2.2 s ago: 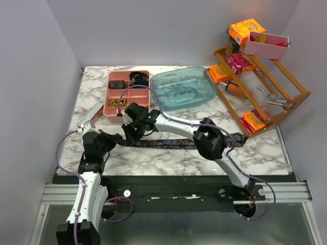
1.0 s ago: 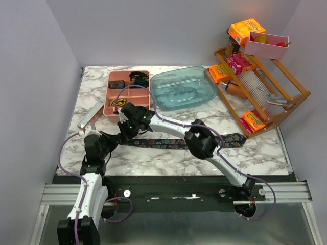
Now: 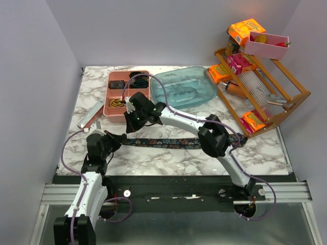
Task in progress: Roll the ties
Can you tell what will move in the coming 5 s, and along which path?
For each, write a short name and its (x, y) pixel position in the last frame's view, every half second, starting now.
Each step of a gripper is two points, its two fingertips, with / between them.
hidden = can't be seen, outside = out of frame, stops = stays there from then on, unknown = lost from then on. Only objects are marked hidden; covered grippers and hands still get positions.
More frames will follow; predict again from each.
robot's left gripper: (124, 136)/(124, 136) (129, 139)/(129, 139) (128, 139)/(131, 137) (129, 137)/(131, 136) (127, 138)/(131, 135) (120, 135)/(126, 131) (118, 143)/(125, 137) (119, 143)/(124, 138) (121, 140)/(122, 138) stops
robot's right gripper: (127, 133)/(127, 133) (131, 135)/(131, 135) (131, 135)/(131, 135) (130, 136)/(130, 136) (133, 141)/(133, 141) (132, 141)/(132, 141) (132, 141)/(132, 141) (132, 141)/(132, 141) (131, 141)/(131, 141) (128, 139)/(128, 139) (131, 137)/(131, 137)

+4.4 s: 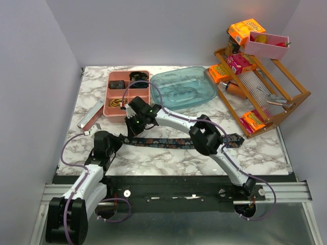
dark floral tie: (184, 143) (183, 143) (183, 143) (183, 143) (183, 142) (184, 142) (185, 142) (188, 142) (191, 142) (189, 142) (186, 142)
robot's left gripper: (122, 138)/(122, 138) (121, 137)/(121, 137) (121, 137)/(121, 137) (122, 135)/(122, 135) (125, 134)/(125, 134) (127, 134)/(127, 134) (128, 135)/(128, 135) (130, 135)/(130, 135) (133, 135)/(133, 135) (130, 137)/(130, 137) (123, 139)/(123, 139)
robot's right gripper: (128, 139)/(128, 139) (131, 139)/(131, 139) (128, 134)/(128, 134) (127, 139)/(127, 139) (127, 140)/(127, 140) (128, 140)/(128, 140) (133, 132)/(133, 132) (140, 132)/(140, 132) (146, 131)/(146, 131) (143, 130)/(143, 130) (142, 136)/(142, 136)

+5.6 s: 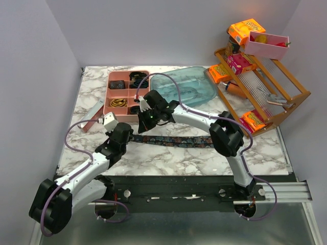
dark floral tie: (185, 141) (185, 141) (185, 141) (188, 142) (193, 143) (195, 144) stops
robot's left gripper: (124, 132)/(124, 132) (127, 132)/(127, 132) (128, 133)/(128, 133) (133, 133)/(133, 133) (137, 132)/(137, 132) (138, 132)/(138, 132) (140, 131)/(140, 131) (140, 130)/(140, 130) (131, 133)/(139, 128) (126, 131)/(133, 126) (133, 127)/(139, 124)
robot's right gripper: (139, 133)/(139, 133) (144, 137)/(144, 137) (156, 140)/(156, 140) (164, 141)/(164, 141) (170, 141)/(170, 141) (166, 134)/(166, 134) (152, 133)/(152, 133) (145, 130)/(145, 130) (141, 127)/(141, 127) stops

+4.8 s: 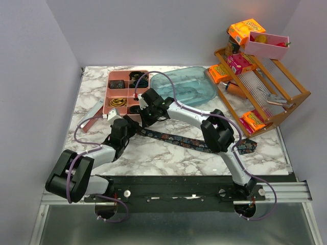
robot's left gripper: (130, 127)/(137, 123) (135, 129)/(140, 126) (138, 129)/(139, 128) (134, 132)/(134, 132) (129, 133)/(130, 132) (130, 133)/(131, 132) (129, 133)/(131, 131) (130, 132)/(131, 131) (132, 129)/(132, 129) stops
robot's right gripper: (143, 126)/(143, 126) (144, 127)/(144, 127) (145, 127)/(145, 127) (146, 131)/(146, 131) (142, 141)/(142, 141) (141, 141)/(141, 141) (140, 138)/(140, 138) (136, 136)/(136, 136) (136, 136)/(136, 136) (137, 137)/(137, 137) (144, 136)/(144, 136)

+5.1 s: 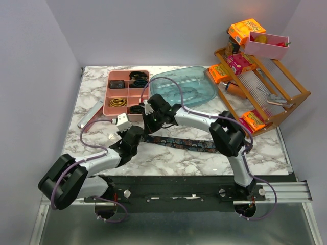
dark floral tie: (195, 145) (200, 145) stops
robot's left gripper: (134, 130)/(134, 130) (137, 130)/(137, 130) (142, 133)/(142, 133) (147, 134)/(151, 134) (150, 135)/(155, 136) (147, 134)/(157, 135) (145, 131)/(151, 131) (151, 143)/(151, 143) stops
robot's right gripper: (145, 134)/(145, 134) (156, 132)/(156, 132) (160, 130)/(160, 130) (160, 130)/(160, 130) (160, 130)/(160, 130) (159, 131)/(159, 131) (153, 126)/(153, 126) (145, 127)/(145, 127) (148, 129)/(148, 129) (150, 136)/(150, 136) (150, 133)/(150, 133)

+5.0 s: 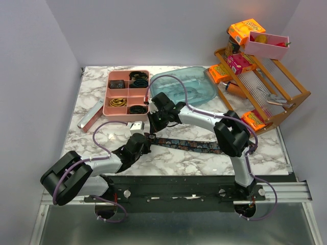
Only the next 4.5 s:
robot's left gripper: (150, 143)/(150, 143) (150, 143)/(150, 143) (151, 143)/(151, 143) (150, 143)/(150, 143) (143, 137)/(151, 135) (140, 139)/(148, 134) (149, 138)/(150, 137) (149, 135)/(150, 134) (144, 136)/(151, 134) (145, 135)/(151, 133)
robot's right gripper: (150, 133)/(150, 133) (151, 132)/(151, 132) (148, 131)/(148, 131) (150, 140)/(150, 140) (151, 140)/(151, 140) (151, 141)/(151, 141) (151, 141)/(151, 141) (152, 137)/(152, 137) stops

